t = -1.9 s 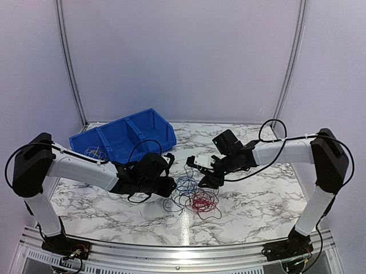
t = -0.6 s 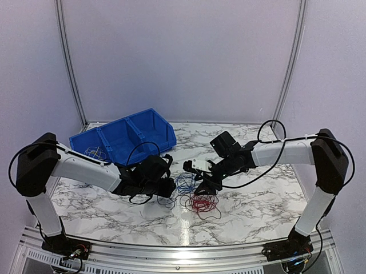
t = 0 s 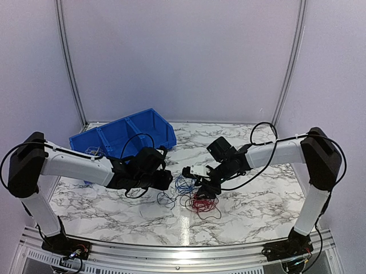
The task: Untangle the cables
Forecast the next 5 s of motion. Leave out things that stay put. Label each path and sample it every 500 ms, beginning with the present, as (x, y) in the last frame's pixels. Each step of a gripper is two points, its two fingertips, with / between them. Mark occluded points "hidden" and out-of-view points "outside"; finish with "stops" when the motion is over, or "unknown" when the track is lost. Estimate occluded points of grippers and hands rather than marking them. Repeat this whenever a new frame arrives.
red cable bundle: (202, 203) (202, 203) (202, 203) (202, 203) (201, 203) (200, 201) (198, 199) (197, 198) (198, 195) stops
thin blue cable: (182, 187) (182, 188) (182, 188) (181, 188) (181, 187) (172, 172) (153, 134) (162, 135) (174, 165) (173, 176) (178, 179)
thin blue cable: (178, 191) (179, 191) (179, 191) (179, 191) (178, 191) (174, 177) (157, 174) (155, 202) (166, 222) stops
thin blue cable: (181, 190) (181, 190) (181, 190) (180, 190) (180, 190) (175, 178) (157, 177) (156, 206) (167, 227) stops
robot's left gripper: (160, 176)/(171, 179) (164, 181)/(172, 183) (159, 178)/(169, 180) (168, 186)/(173, 187) (171, 183)/(171, 183) (159, 162)/(159, 162) (142, 83)/(142, 83) (154, 77)/(154, 77) (163, 141)/(163, 141) (164, 148)/(164, 148) (174, 155)/(174, 155)
robot's right gripper: (195, 199)/(196, 186) (196, 200)/(197, 188) (196, 200)/(197, 188) (196, 201)/(197, 189) (195, 200)/(196, 189) (195, 200)/(196, 189) (193, 193)/(193, 193) (194, 193)/(194, 192) (202, 182)/(204, 173) (204, 167)/(207, 152) (197, 170)/(197, 157)

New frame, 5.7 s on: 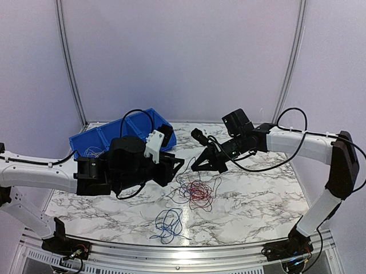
thin blue cable: (184, 184) (187, 185) (190, 184) (190, 184) (167, 152) (158, 132) (143, 118) (116, 95) (121, 90) (113, 108) (117, 135)
robot's left gripper: (174, 157)/(183, 162) (158, 179)/(170, 181) (174, 194)/(184, 195) (179, 193)/(179, 193) (121, 137)/(121, 137) (103, 85)/(103, 85) (110, 58)/(110, 58) (101, 34)/(101, 34) (100, 33)/(100, 33) (96, 53)/(96, 53) (111, 104)/(111, 104)
robot's right gripper: (193, 168)/(193, 168) (194, 166)/(194, 165) (195, 167)/(195, 167) (196, 166)/(196, 165) (199, 164)/(199, 164) (198, 168)/(198, 167) (198, 172)/(198, 166) (198, 175)/(198, 168) (198, 175)/(199, 168) (198, 177)/(199, 169) (198, 180)/(199, 172)

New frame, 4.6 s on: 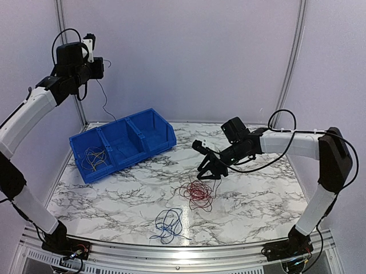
thin blue cable: (111, 113) (119, 141) (120, 150) stops
thin blue cable: (169, 224) (169, 224) (169, 224) (169, 224) (169, 224) (169, 224) (169, 224) (168, 223) (170, 212) (178, 175) (200, 103)
thin blue cable: (169, 229) (169, 229) (169, 229) (169, 229) (169, 229) (169, 229) (169, 229) (169, 229) (170, 221) (175, 201) (181, 204)
robot's left gripper: (98, 63)/(98, 63) (113, 111)/(113, 111) (120, 138)/(120, 138) (105, 128)/(125, 129) (121, 123)/(141, 130) (109, 138)/(132, 145) (115, 141)/(134, 149) (119, 143)/(137, 151) (143, 169)/(156, 177) (183, 188)/(193, 193) (193, 191)/(201, 194)
robot's right gripper: (198, 177)/(199, 170) (199, 180)/(199, 173) (199, 183)/(200, 176) (199, 184)/(200, 177) (200, 182)/(200, 174) (194, 195)/(191, 181) (186, 221)/(181, 208) (182, 216)/(181, 213) (182, 179)/(182, 179) (182, 147)/(182, 147) (219, 62)/(219, 62)

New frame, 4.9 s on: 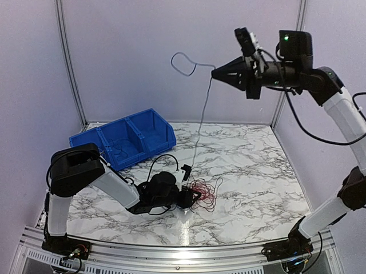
thin blue cable: (197, 108) (227, 60) (215, 94) (207, 122) (198, 129) (201, 129) (200, 131) (200, 134) (200, 135) (200, 135) (196, 130)
robot's left gripper: (192, 192)/(200, 195) (195, 192)/(203, 195) (198, 180)/(207, 184) (187, 163)/(196, 168) (175, 116)/(187, 118) (189, 108)/(199, 108) (191, 104)/(197, 104) (191, 106)/(199, 107) (173, 111)/(184, 111) (187, 103)/(188, 103) (171, 91)/(171, 91)
robot's right gripper: (212, 74)/(212, 74) (255, 9)/(255, 9) (228, 63)/(228, 63) (221, 100)/(221, 100) (218, 107)/(218, 107) (217, 110)/(217, 110) (216, 114)/(216, 114) (217, 114)/(217, 114) (217, 114)/(217, 114) (217, 116)/(217, 116) (216, 111)/(216, 111)

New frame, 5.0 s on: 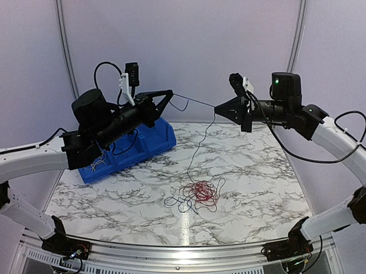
thin blue cable: (196, 130) (197, 129) (197, 128) (182, 128) (144, 130) (123, 133) (120, 140) (117, 138) (121, 145) (121, 145) (117, 142)
robot's left gripper: (170, 92)/(170, 92) (164, 118)/(174, 121) (192, 129)/(203, 137) (186, 127)/(186, 127) (140, 90)/(140, 90) (119, 99)/(119, 99) (122, 105)/(122, 105) (111, 103)/(112, 103) (125, 125)/(125, 125) (124, 127)/(131, 127) (131, 127)/(136, 121)
robot's right gripper: (216, 110)/(216, 110) (215, 110)/(215, 110) (214, 95)/(214, 95) (218, 109)/(218, 109) (214, 158)/(216, 152) (214, 160)/(216, 153) (214, 162)/(215, 155) (214, 165)/(215, 159) (214, 166)/(215, 160) stops

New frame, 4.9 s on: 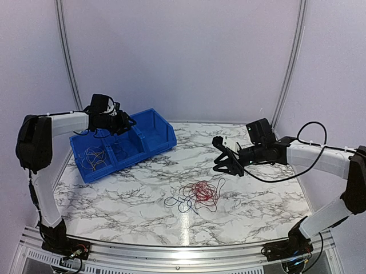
thin blue cable: (117, 143) (118, 137) (124, 142) (141, 153) (132, 150) (141, 161) (143, 153) (146, 152) (150, 152) (178, 126) (195, 119)
robot's left gripper: (130, 128)/(135, 123) (134, 113)/(140, 106) (146, 111)/(154, 114) (150, 100)/(157, 104) (158, 101)/(166, 103) (161, 98)/(170, 98) (159, 96)/(168, 95) (161, 94)/(170, 92) (167, 98)/(175, 96) (131, 119)/(145, 121) (98, 144)/(115, 147)
robot's right gripper: (214, 169)/(215, 162) (214, 169)/(216, 162) (211, 149)/(213, 141) (179, 141)/(181, 124) (158, 151)/(157, 133) (152, 129)/(152, 129) (156, 149)/(152, 135) (152, 147)/(152, 135) (149, 148)/(149, 144) (199, 109)/(199, 109) (208, 98)/(208, 98)

